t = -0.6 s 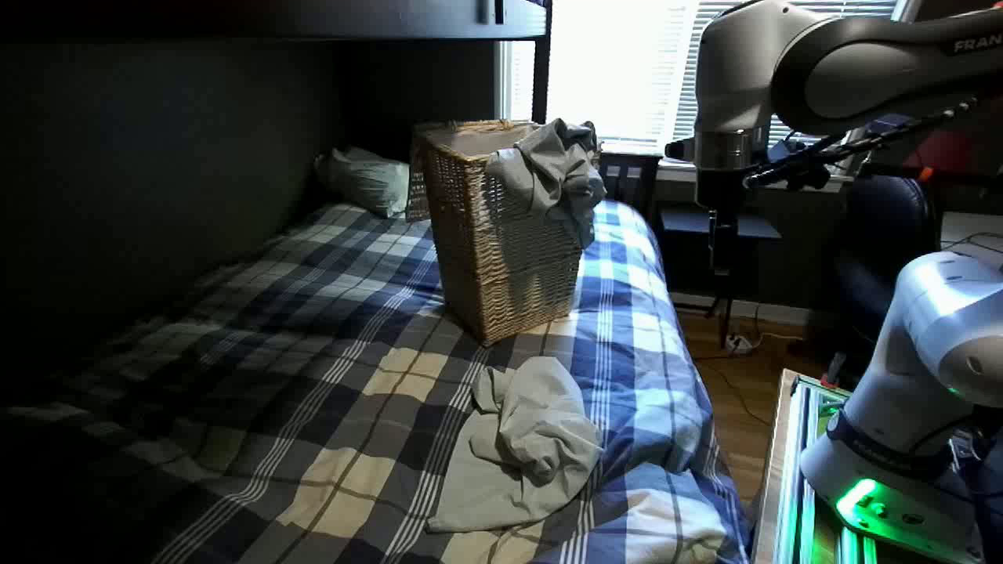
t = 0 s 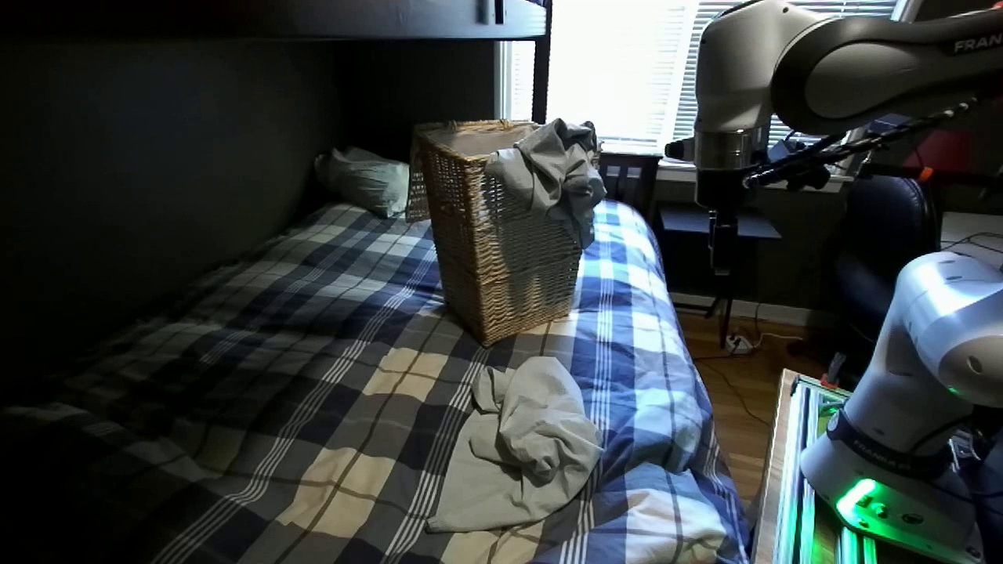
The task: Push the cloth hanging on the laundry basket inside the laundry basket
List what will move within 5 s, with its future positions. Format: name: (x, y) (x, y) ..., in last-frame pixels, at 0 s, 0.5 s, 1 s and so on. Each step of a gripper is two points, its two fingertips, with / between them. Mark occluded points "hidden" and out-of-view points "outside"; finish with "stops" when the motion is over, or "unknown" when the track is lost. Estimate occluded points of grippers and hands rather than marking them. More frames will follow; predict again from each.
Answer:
grey cloth: (553, 172) (553, 172) (553, 172) (552, 173) (550, 174) (550, 174) (549, 174) (548, 162) (530, 148) (520, 140) (520, 148)
black robot gripper: (715, 268)/(722, 277) (660, 247)/(669, 257) (605, 227)/(615, 237) (564, 209)/(574, 222) (549, 197)/(556, 216) (556, 208)/(561, 213) (558, 186)/(563, 190) (551, 144)/(556, 145) (529, 92)/(535, 94) (518, 87)/(524, 89) (523, 125)/(530, 127)

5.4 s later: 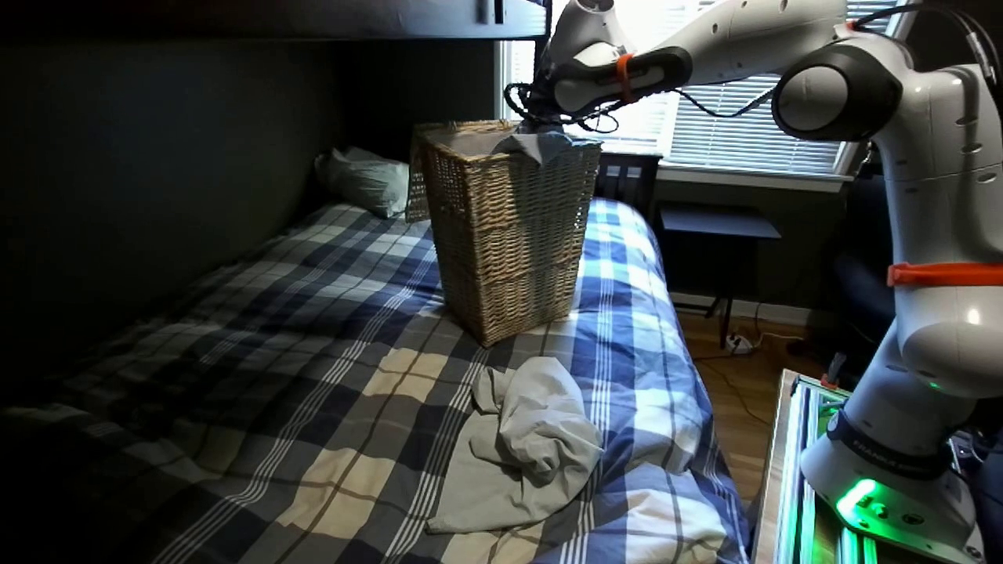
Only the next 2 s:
black robot gripper: (527, 158)/(534, 160) (529, 129)/(557, 131) (572, 112)/(614, 109) (607, 144)/(643, 132) (639, 169)/(666, 155)

